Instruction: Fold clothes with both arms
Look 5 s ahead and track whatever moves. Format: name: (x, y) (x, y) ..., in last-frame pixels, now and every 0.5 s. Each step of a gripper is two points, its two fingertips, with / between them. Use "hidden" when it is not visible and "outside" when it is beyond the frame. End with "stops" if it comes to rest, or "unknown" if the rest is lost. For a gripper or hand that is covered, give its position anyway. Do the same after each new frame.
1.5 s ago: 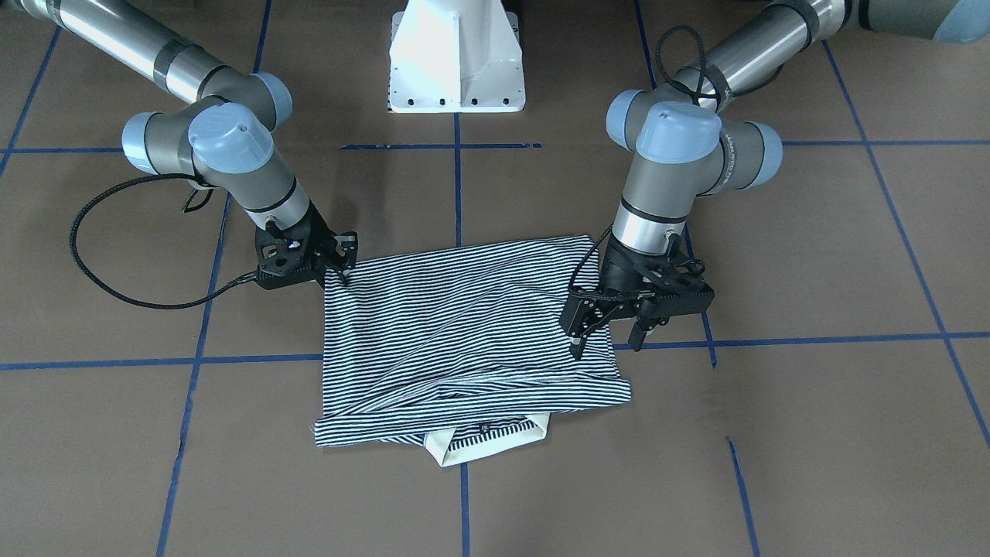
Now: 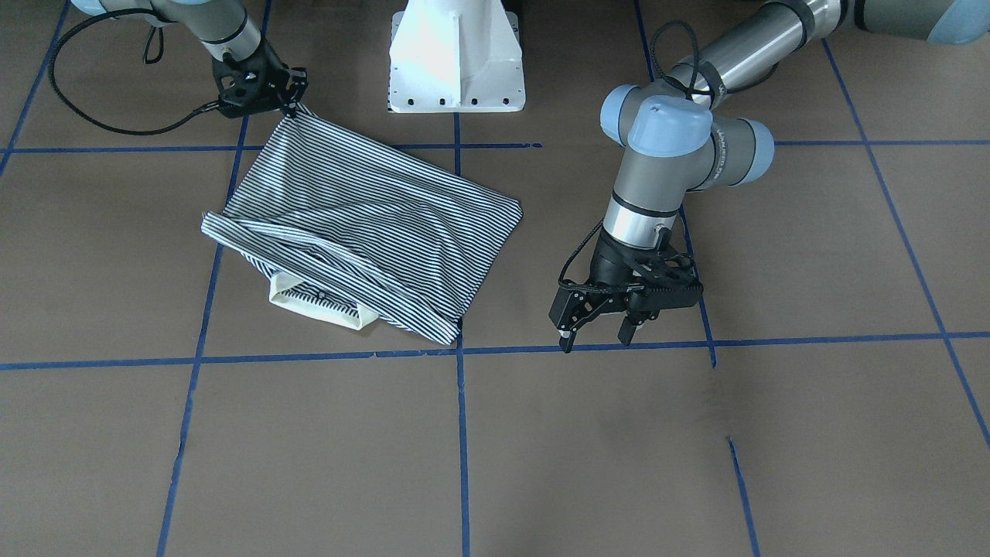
striped shirt with white collar: (360, 227) (360, 227) (360, 227) (360, 227) (360, 227) (360, 227) (360, 227) (360, 226) (382, 245) (421, 279) (460, 313)
robot's left gripper: (620, 344)/(566, 350) (601, 318)/(549, 322) (554, 219)/(509, 228) (528, 200)/(488, 216) (524, 207)/(488, 224) (522, 202)/(487, 219) (515, 199)/(487, 213) (499, 204)/(497, 205) (529, 244)/(527, 245) (555, 350)/(552, 351) (546, 427)/(543, 428)
robot's right gripper: (294, 115)/(293, 115) (330, 96)/(308, 102) (341, 124)/(291, 137) (332, 134)/(280, 146) (330, 135)/(279, 147) (330, 136)/(278, 148) (328, 138)/(276, 149) (327, 138)/(275, 149) stops

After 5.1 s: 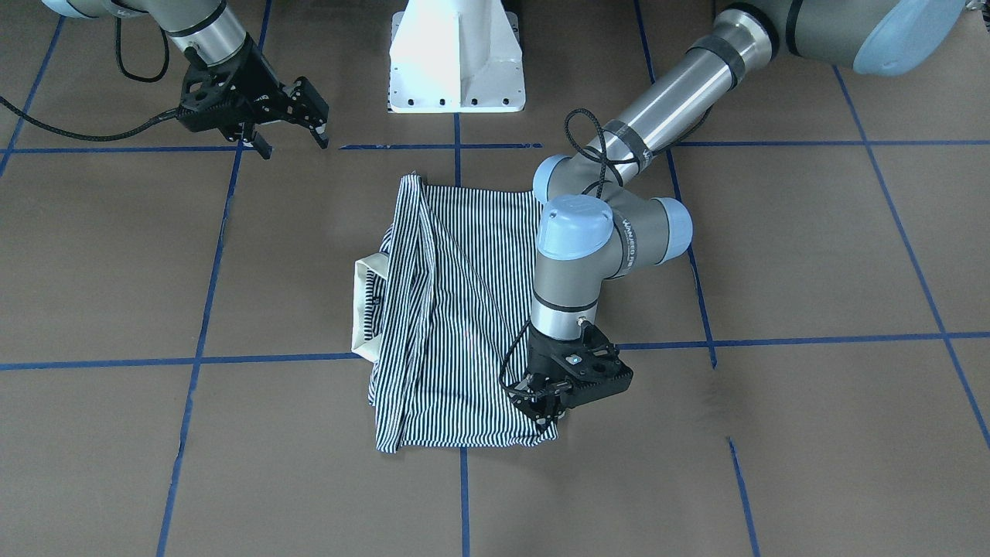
robot's left gripper: (547, 430)/(544, 431) (591, 449)/(559, 458) (623, 411)/(567, 421) (634, 357)/(579, 363) (632, 350)/(578, 356) (630, 350)/(576, 355) (628, 349)/(574, 354) stops
robot's right gripper: (325, 146)/(273, 156) (328, 153)/(276, 163) (355, 178)/(302, 186) (414, 190)/(360, 192) (451, 209)/(400, 206) (431, 209)/(382, 203) (400, 199)/(350, 193) (351, 190)/(298, 183) (388, 225)/(330, 227) (436, 269)/(384, 275) (428, 279)/(399, 282)

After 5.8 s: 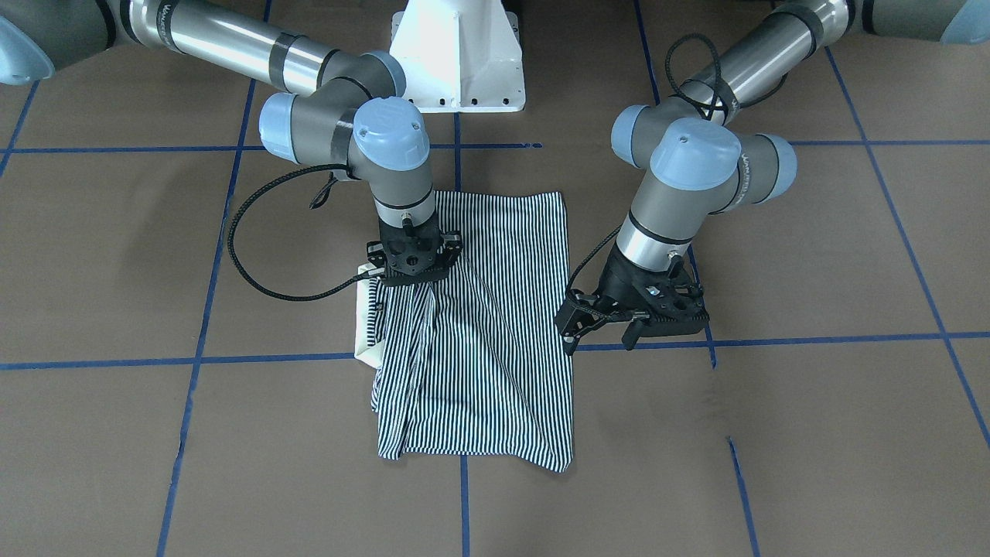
robot's right gripper: (435, 278)/(410, 282) (431, 277)/(409, 280) (425, 273)/(415, 275) (414, 275)/(414, 275) (380, 270)/(376, 270) (375, 254)/(330, 259) (428, 295)/(371, 299) (421, 352)/(367, 356) (416, 356)/(362, 361) (423, 349)/(369, 355) (411, 352)/(357, 357)

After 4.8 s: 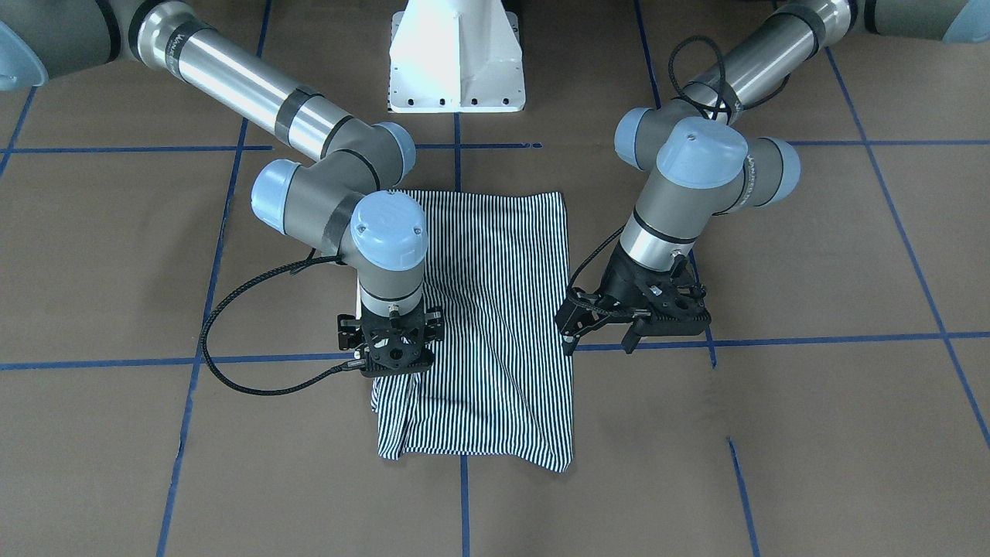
robot's left gripper: (623, 350)/(568, 352) (622, 350)/(567, 351) (621, 350)/(565, 351) (620, 346)/(564, 346) (643, 286)/(592, 283) (610, 221)/(571, 232) (571, 196)/(533, 217) (577, 194)/(540, 216) (574, 190)/(537, 212) (571, 191)/(537, 211) (556, 203)/(550, 206)
robot's right gripper: (420, 348)/(366, 354) (384, 353)/(329, 358) (305, 304)/(243, 311) (362, 325)/(297, 335) (395, 301)/(330, 311) (382, 243)/(321, 250) (387, 234)/(327, 238) stops

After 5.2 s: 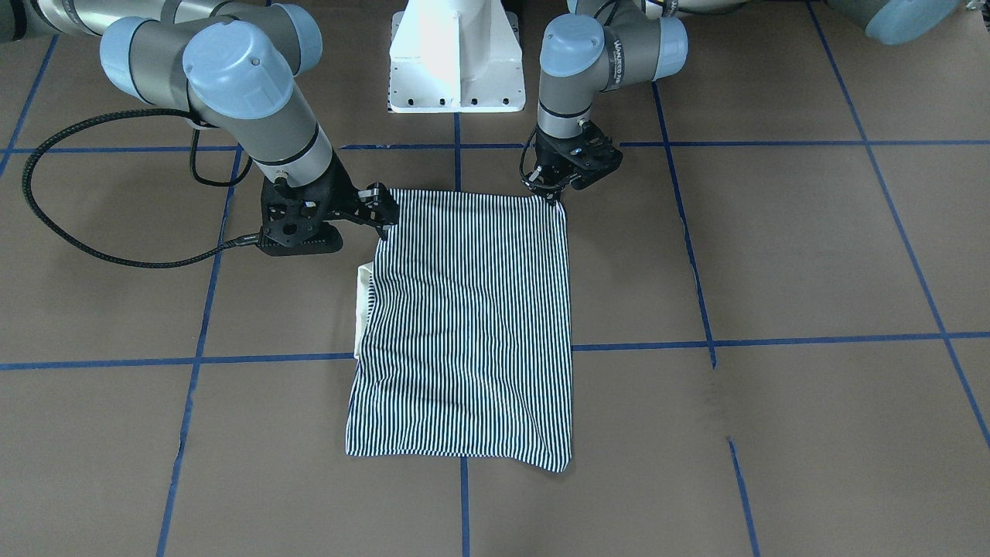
striped shirt with white collar: (467, 330) (467, 330) (467, 330) (467, 330) (467, 330) (467, 330) (467, 329) (466, 328) (466, 327) (466, 327) (470, 308)
robot's left gripper: (552, 203)/(551, 204) (549, 198)/(548, 199) (551, 199)/(550, 200) (552, 201)/(551, 201) (552, 200)/(550, 201) (551, 200)/(550, 200) (552, 200)/(550, 200) (552, 200)/(551, 201) (552, 200)/(550, 201) (551, 200)/(550, 201) (533, 168)/(532, 169)
robot's right gripper: (384, 235)/(324, 239) (391, 224)/(333, 225) (421, 204)/(371, 190) (432, 205)/(393, 180) (426, 221)/(390, 194) (423, 225)/(386, 199) (423, 223)/(387, 196) (415, 218)/(400, 207) (418, 215)/(407, 208) (420, 212)/(418, 211) (414, 205)/(412, 204)

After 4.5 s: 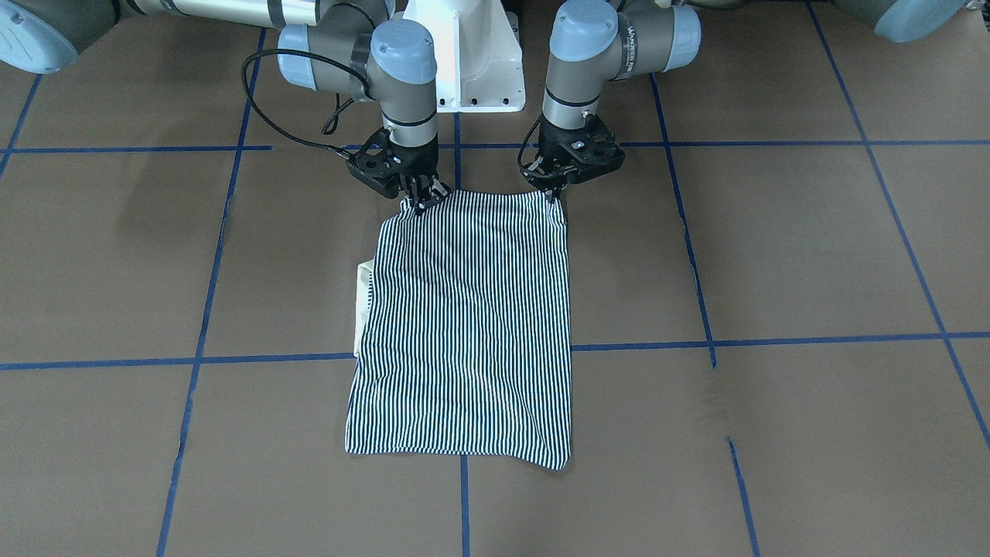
striped shirt with white collar: (466, 328) (470, 310) (478, 274) (486, 257) (491, 286) (495, 311) (499, 335) (501, 349) stops
robot's left gripper: (551, 201)/(550, 201) (536, 173)/(534, 173) (523, 107)/(522, 107) (530, 115)/(529, 115) (553, 183)/(552, 183) (561, 236)/(559, 237) (576, 270)/(575, 270) (670, 364)/(636, 377) (688, 354)/(639, 370) (833, 342)/(774, 343) outside
robot's right gripper: (420, 212)/(418, 211) (415, 207)/(413, 206) (405, 159)/(403, 158) (421, 180)/(419, 180) (440, 251)/(437, 251) (459, 319)/(457, 318) (468, 358)/(465, 357) (484, 432)/(447, 414) (477, 435)/(419, 413) (274, 415)/(206, 411) outside

